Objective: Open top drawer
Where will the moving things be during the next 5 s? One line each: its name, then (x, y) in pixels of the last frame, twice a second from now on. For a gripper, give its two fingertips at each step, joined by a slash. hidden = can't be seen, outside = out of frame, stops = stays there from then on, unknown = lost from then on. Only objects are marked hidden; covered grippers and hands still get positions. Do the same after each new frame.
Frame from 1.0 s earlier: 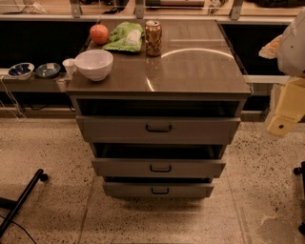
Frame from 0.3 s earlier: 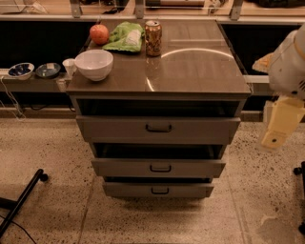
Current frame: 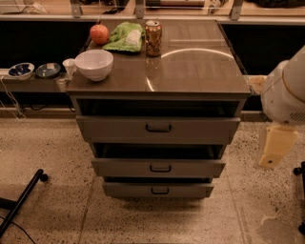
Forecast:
grey top drawer with black handle: (158, 117) (158, 117) (158, 117) (158, 117) (158, 117) (158, 117) (158, 117) (158, 117) (158, 117) (158, 122) (158, 128)
robot gripper with yellow fingers: (245, 81)/(260, 167) (234, 87)/(248, 166) (206, 102)/(220, 172) (192, 119)/(202, 180) (191, 124)/(198, 183) (194, 116)/(205, 171) (196, 113)/(207, 163) (197, 114)/(208, 156) (198, 115)/(208, 150) (198, 122)/(207, 150) (199, 126)/(209, 150)

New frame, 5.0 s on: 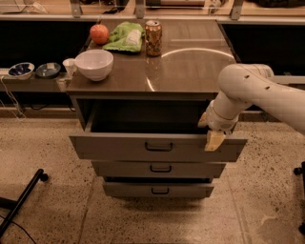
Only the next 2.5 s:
grey top drawer with black handle: (158, 128) (158, 137) (158, 146) (159, 155) stops
robot gripper with yellow fingers: (199, 126)/(209, 150) (202, 145)/(213, 171) (204, 164)/(217, 193) (205, 164)/(218, 194) (196, 141)/(212, 179) (191, 128)/(208, 169)

